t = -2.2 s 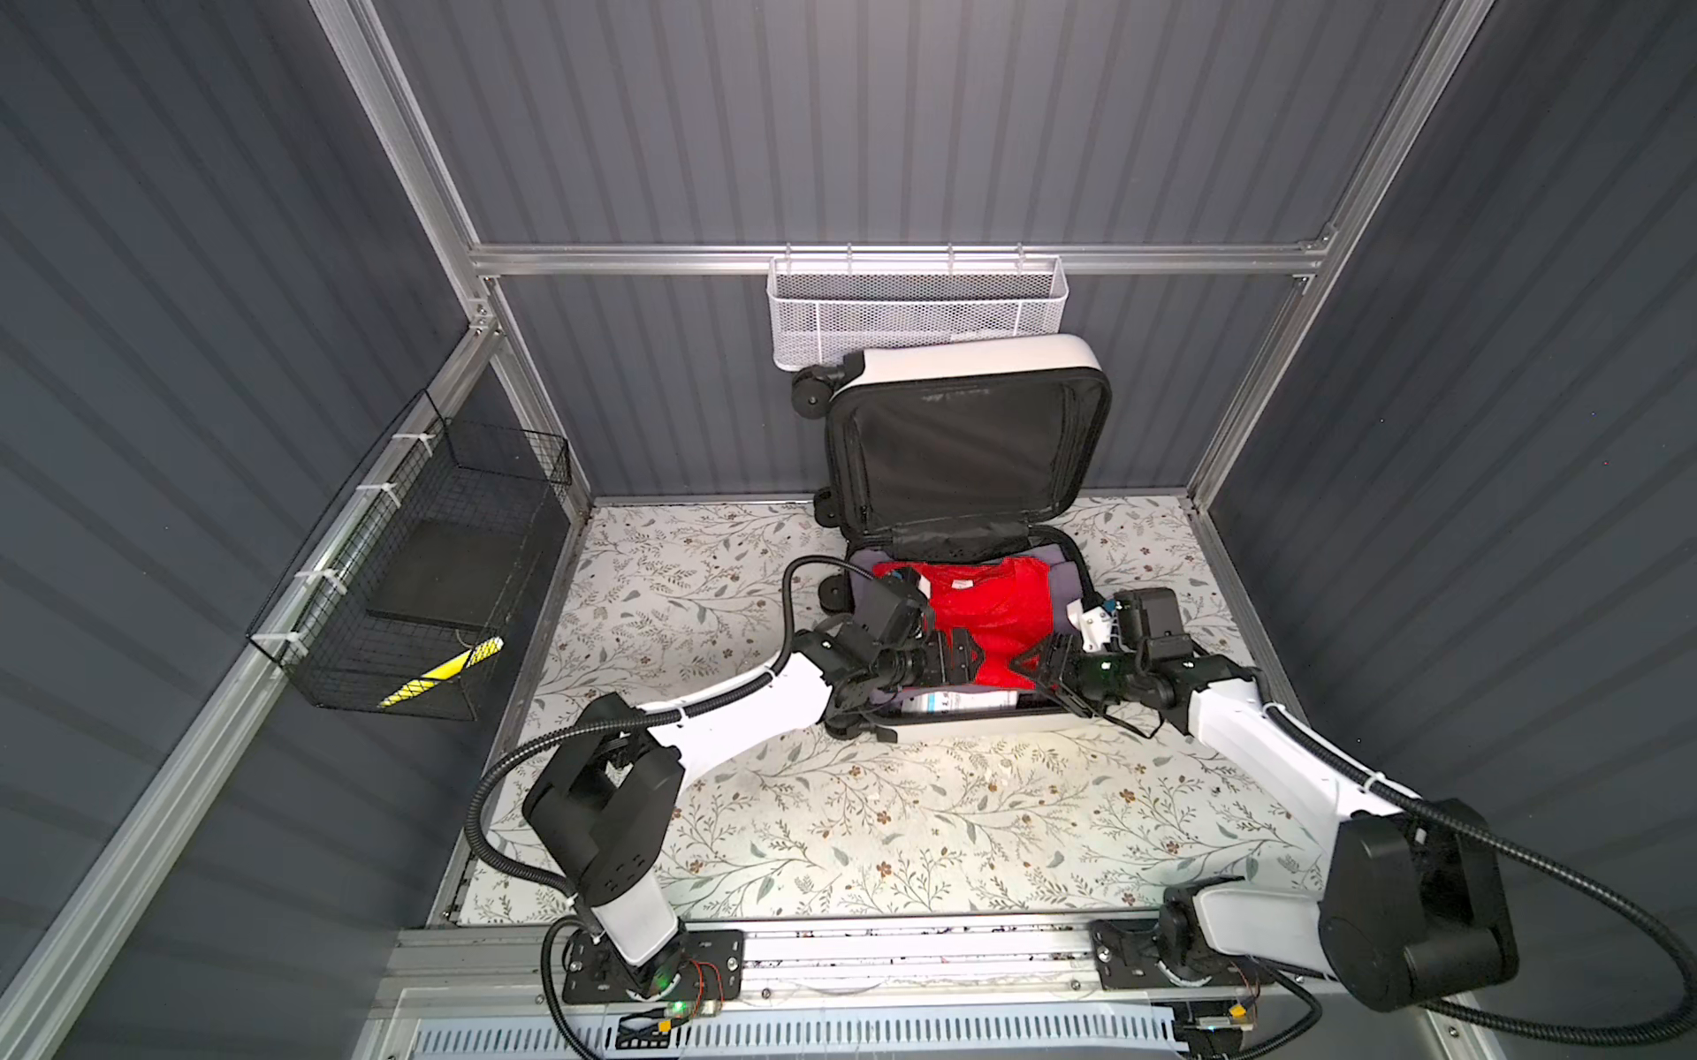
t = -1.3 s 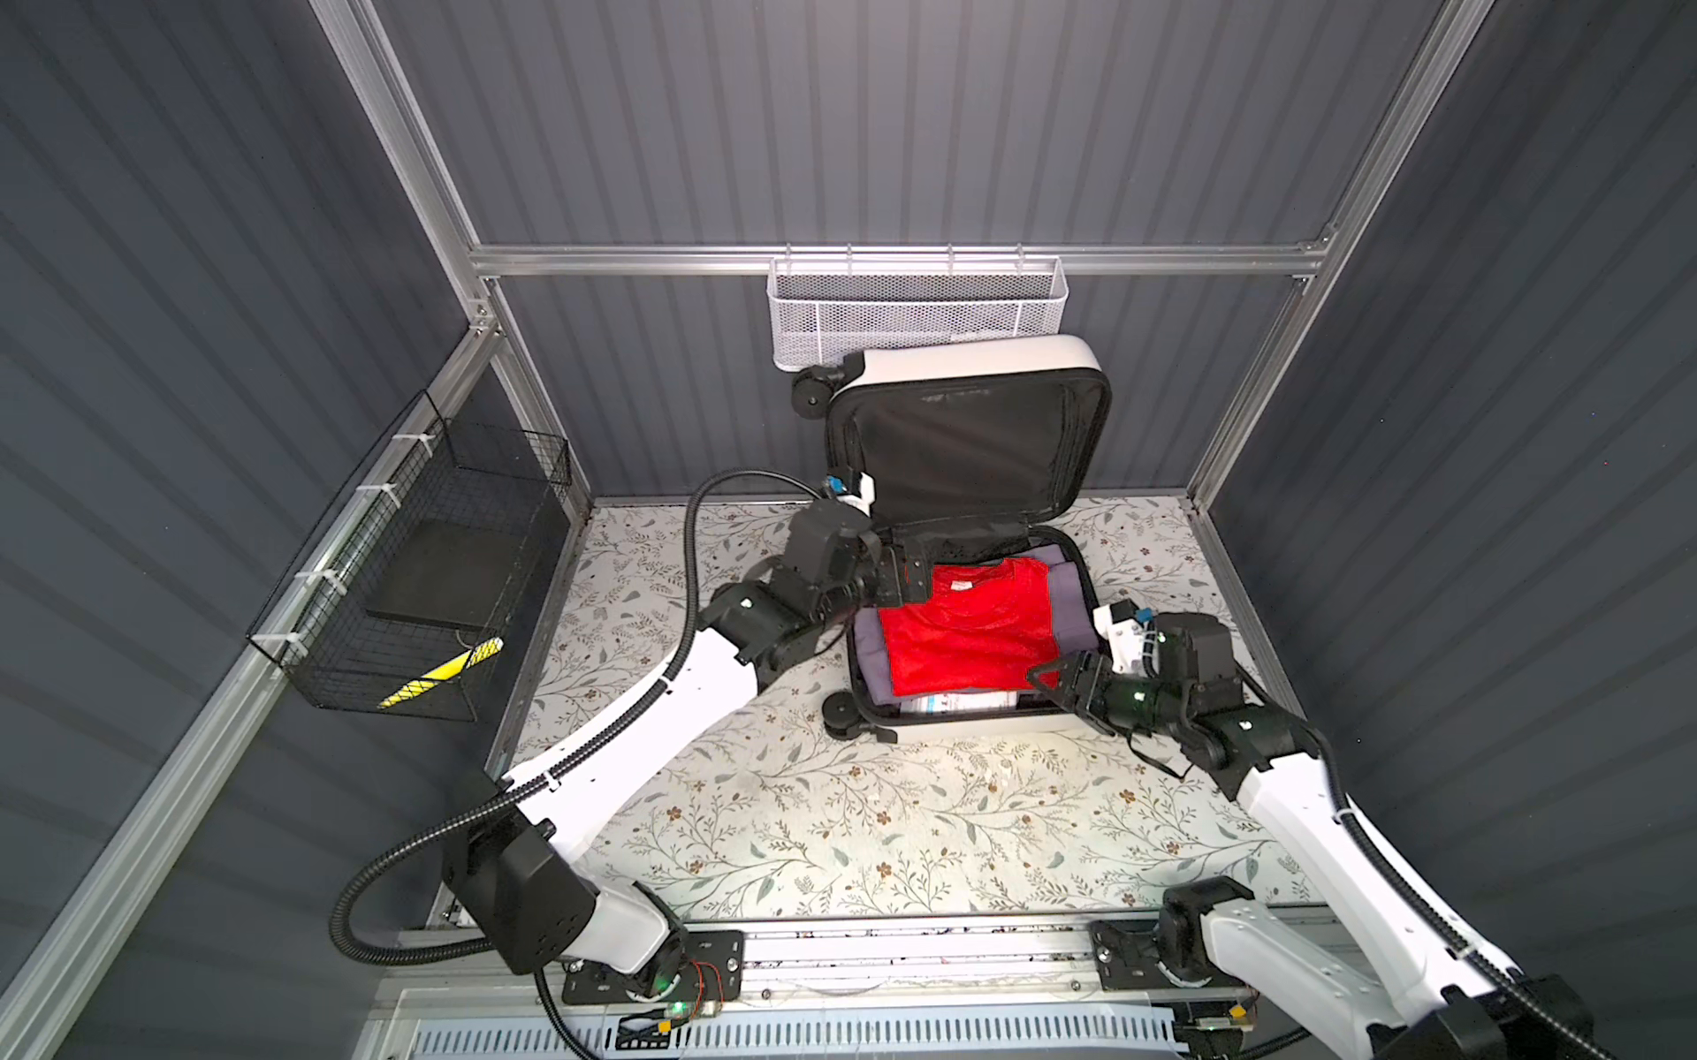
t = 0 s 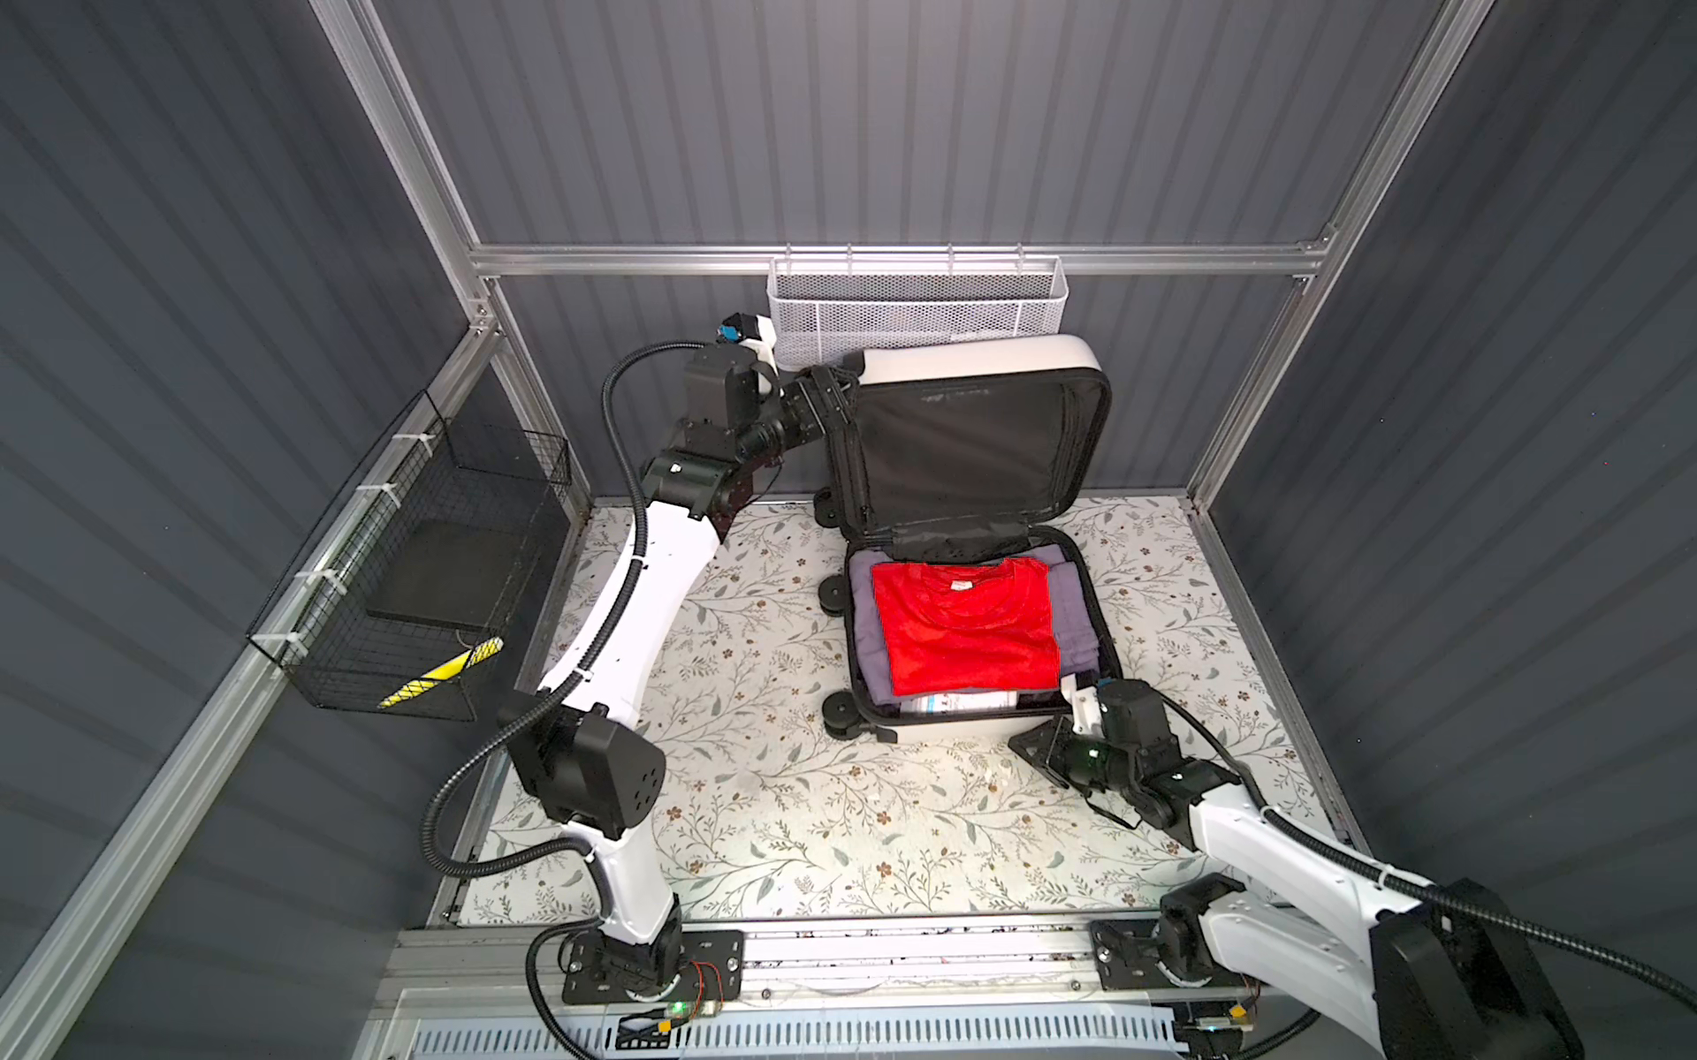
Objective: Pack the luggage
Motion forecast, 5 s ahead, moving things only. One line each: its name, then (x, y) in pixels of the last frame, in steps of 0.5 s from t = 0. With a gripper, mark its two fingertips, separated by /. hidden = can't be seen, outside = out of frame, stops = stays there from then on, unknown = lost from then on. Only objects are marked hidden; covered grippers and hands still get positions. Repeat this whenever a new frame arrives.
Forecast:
white hard-shell suitcase: (965, 533) (969, 536) (973, 541) (978, 591) (978, 611) (978, 612) (979, 611) (980, 609) (981, 607) (960, 591) (911, 589)
robot's left gripper: (796, 401)/(851, 378) (828, 400)/(876, 376) (855, 444)/(900, 425) (823, 506)/(876, 491) (767, 514)/(831, 501) (793, 518)/(857, 511) (831, 490)/(888, 501) (830, 489)/(882, 502) (843, 510)/(890, 523) (815, 563)/(865, 576) (793, 629)/(847, 634)
robot's right gripper: (1010, 743)/(1017, 748) (1005, 731)/(1011, 736) (1000, 729)/(1010, 737) (1044, 680)/(1066, 692) (1045, 712)/(1078, 734) (1052, 775)/(1088, 809) (1064, 760)/(1096, 802) (1067, 741)/(1095, 785) (1070, 716)/(1100, 759) (1059, 633)/(1090, 668) (1010, 600)/(1043, 627)

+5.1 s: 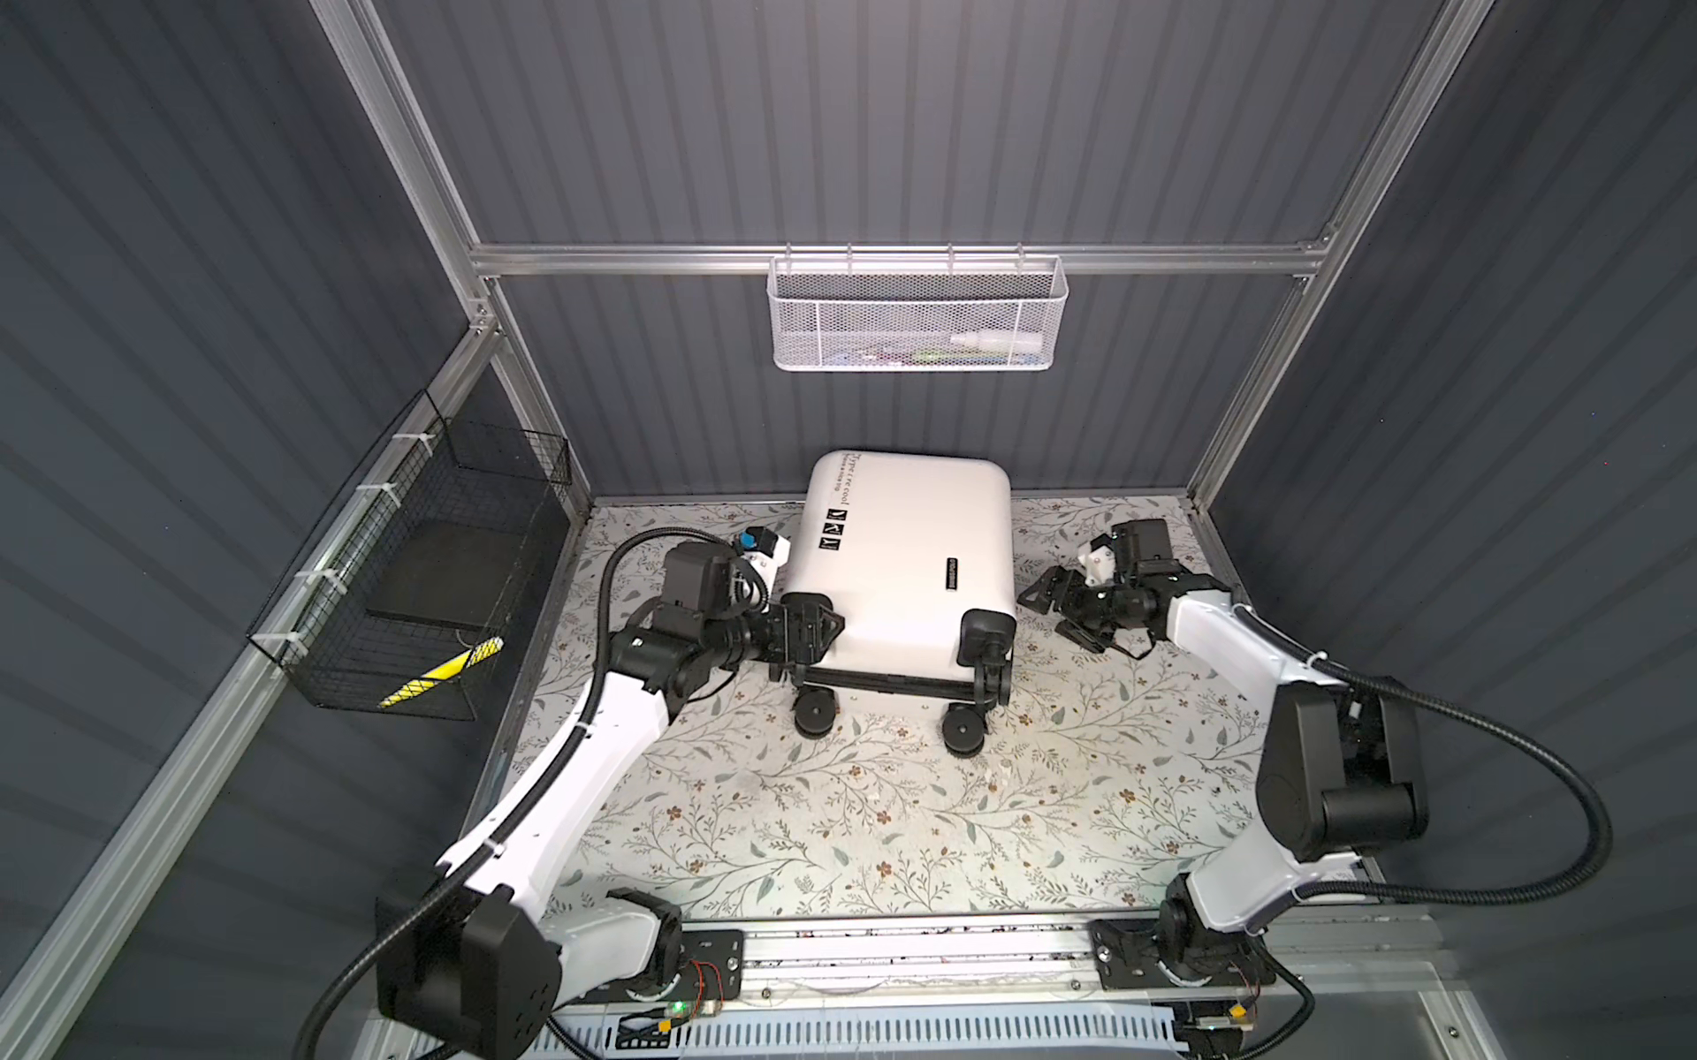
robot's left gripper: (787, 619)/(843, 625) (752, 558)/(818, 558) (734, 542)/(804, 538) (748, 486)/(808, 481) (782, 493)/(832, 489) (790, 510)/(836, 502) (788, 519)/(834, 509) (773, 520)/(825, 513) (736, 621)/(790, 601) (732, 656)/(784, 630) (734, 668)/(785, 641)
robot's right gripper: (1018, 599)/(1055, 628) (1108, 611)/(1163, 650) (1109, 630)/(1145, 680) (1064, 603)/(1067, 611) (996, 558)/(997, 562) (989, 582)/(991, 589) (1034, 566)/(1054, 602) (1055, 616)/(1097, 651) (1011, 673)/(1072, 689) (968, 668)/(1038, 670) (964, 677)/(1028, 675)

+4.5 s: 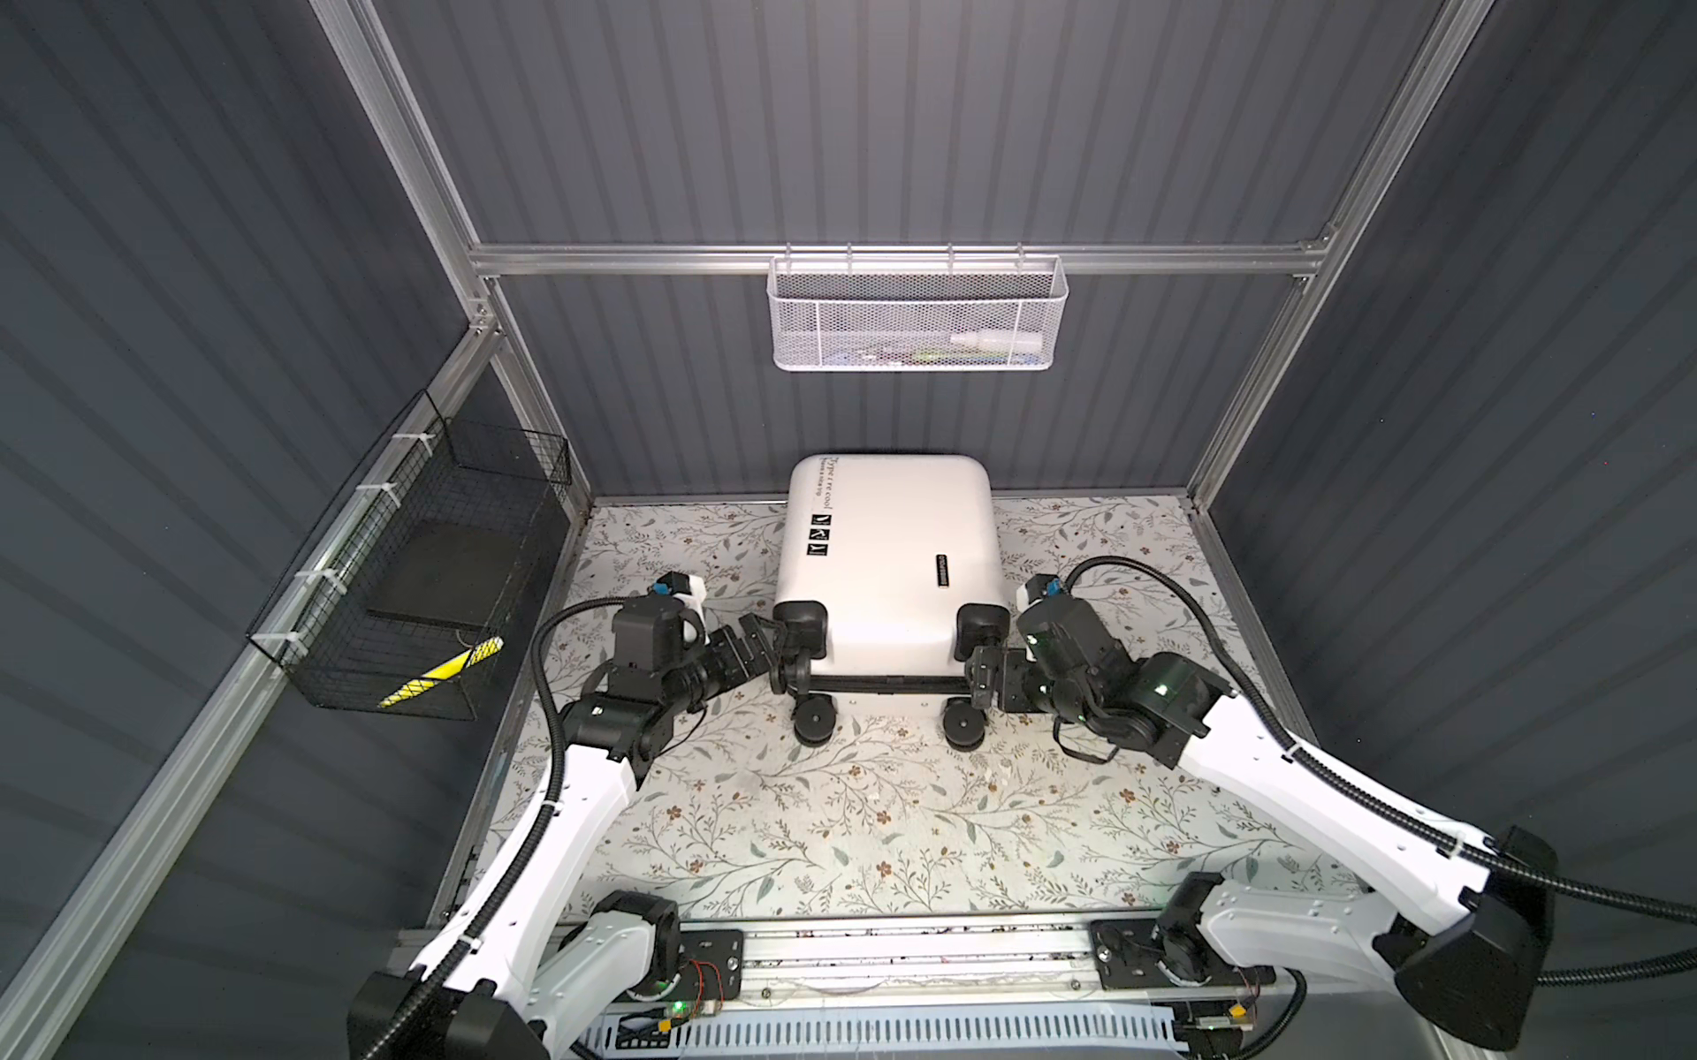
robot's left gripper: (732, 656)/(784, 630) (734, 668)/(785, 641) (736, 669)/(787, 643) (737, 670)/(788, 643) (739, 654)/(790, 626) (759, 606)/(807, 580) (757, 628)/(804, 604) (746, 668)/(793, 643) (734, 718)/(781, 689) (739, 741)/(785, 709) (745, 769)/(793, 737)
robot's right gripper: (968, 668)/(1038, 670) (964, 677)/(1028, 675) (962, 672)/(1013, 670) (965, 666)/(1007, 665) (975, 663)/(1005, 663) (1005, 652)/(1036, 653) (1007, 658)/(1038, 659) (1006, 671)/(1036, 673) (1004, 673)/(1036, 675) (1000, 691)/(1044, 692) (1001, 688)/(1041, 688)

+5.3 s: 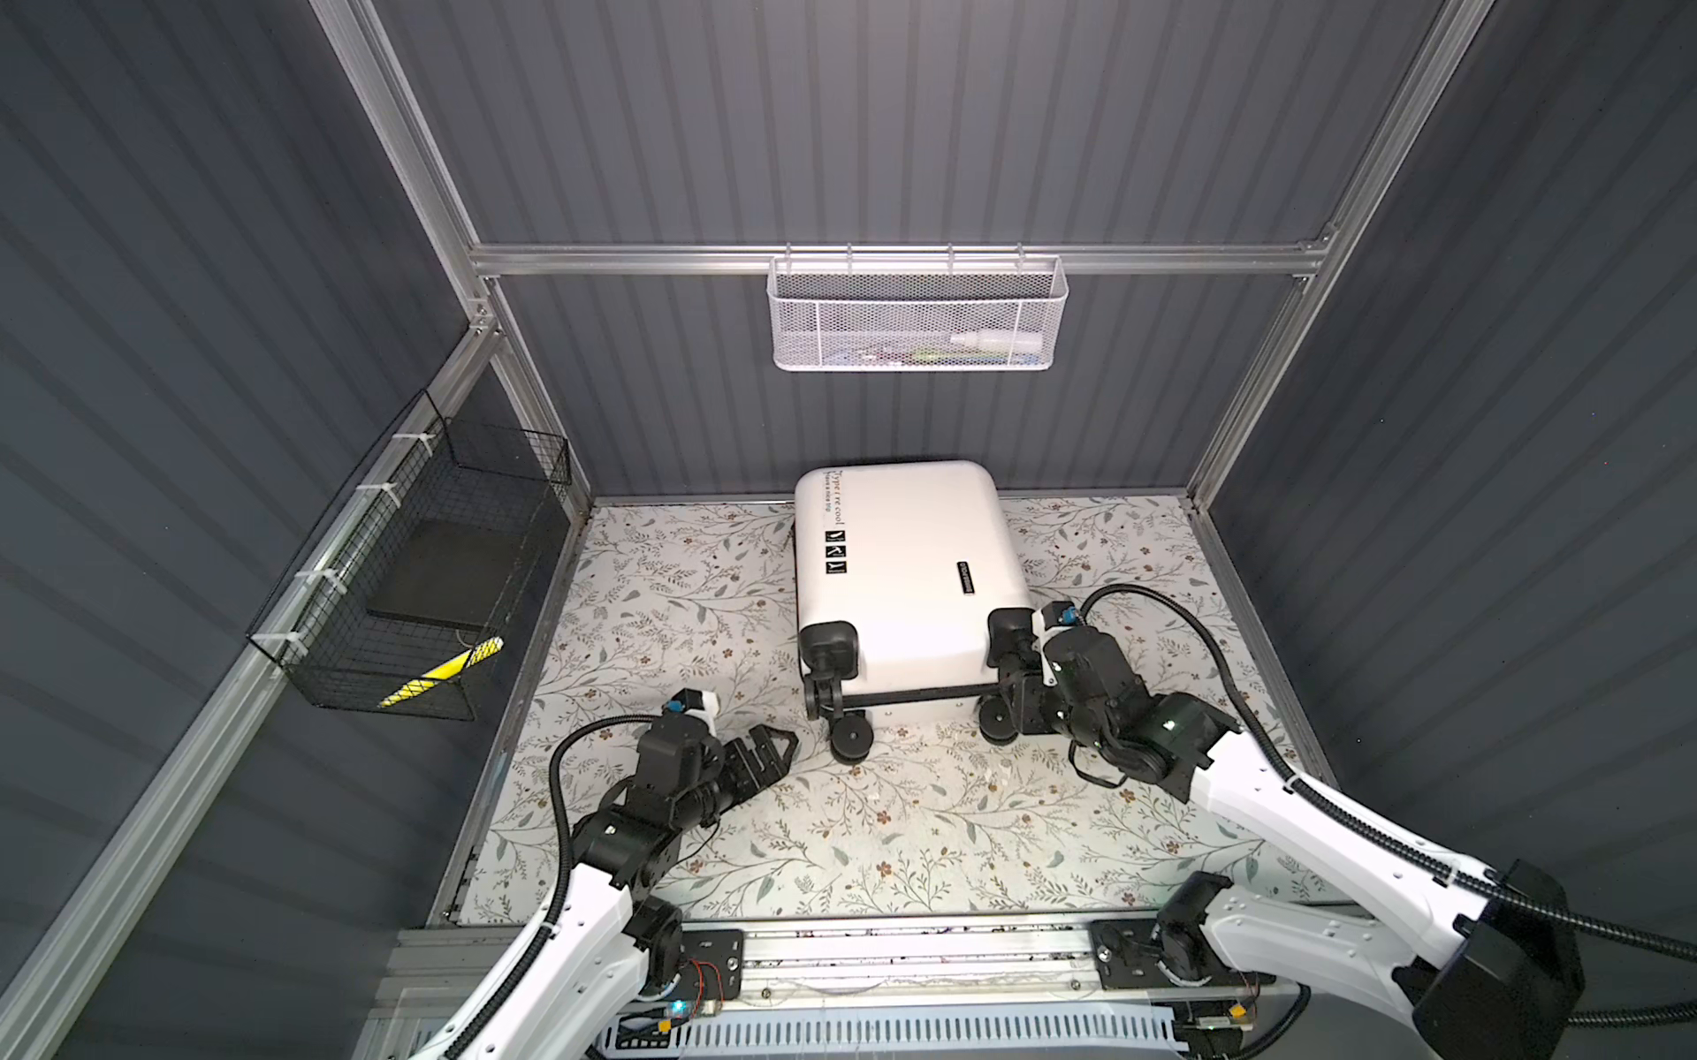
robot's left gripper: (747, 769)/(794, 739) (756, 759)/(796, 741) (781, 745)/(808, 740) (807, 742)/(827, 742) (813, 725)/(827, 726) (818, 720)/(828, 721) (824, 718)/(829, 719) (820, 715)/(835, 717) (827, 715)/(831, 715) (822, 720)/(823, 720) (816, 724)/(817, 724)

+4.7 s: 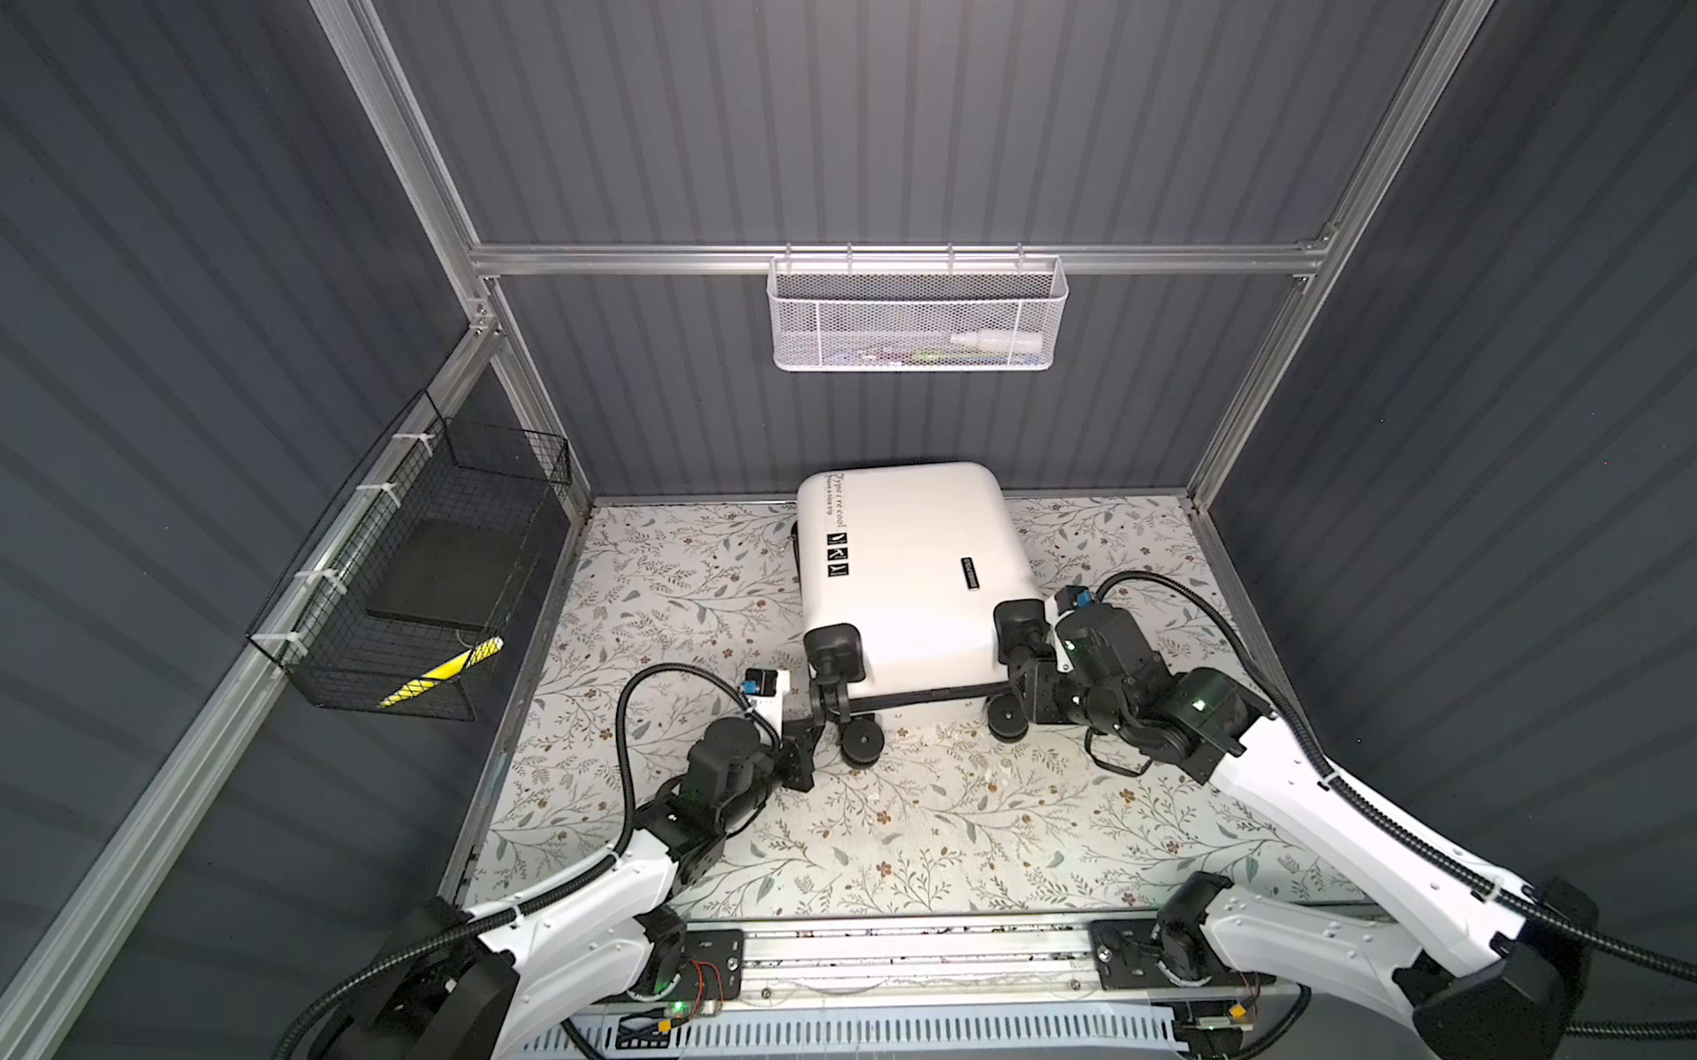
robot's left gripper: (819, 721)/(820, 721) (815, 723)/(816, 723) (815, 724)/(816, 725) (798, 727)/(823, 732) (779, 731)/(828, 739) (778, 732)/(822, 739) (782, 720)/(821, 732) (798, 721)/(827, 732) (807, 714)/(833, 725) stops

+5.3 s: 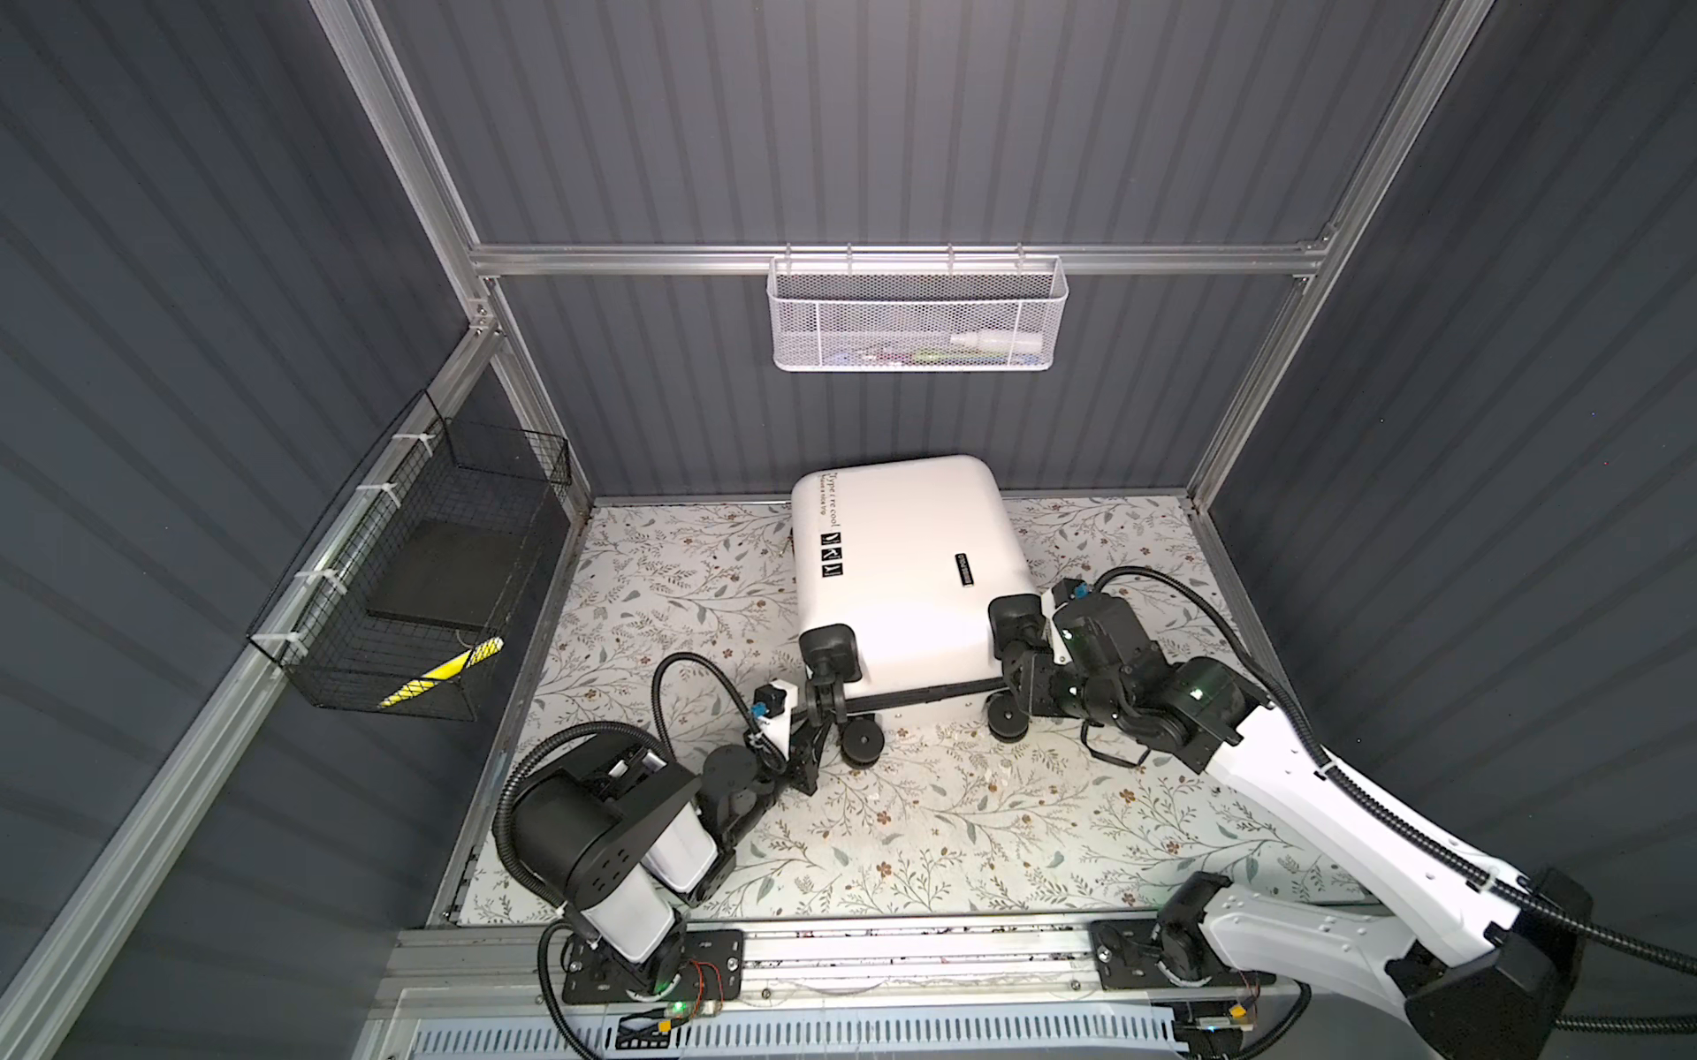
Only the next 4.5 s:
robot's left gripper: (817, 711)/(831, 717) (823, 711)/(827, 713) (820, 718)/(820, 718) (820, 725)/(821, 725) (826, 728)/(827, 729) (838, 732)/(838, 733) (854, 728)/(855, 729) (873, 723)/(874, 724) (903, 725)/(904, 726) (940, 725)/(941, 726)

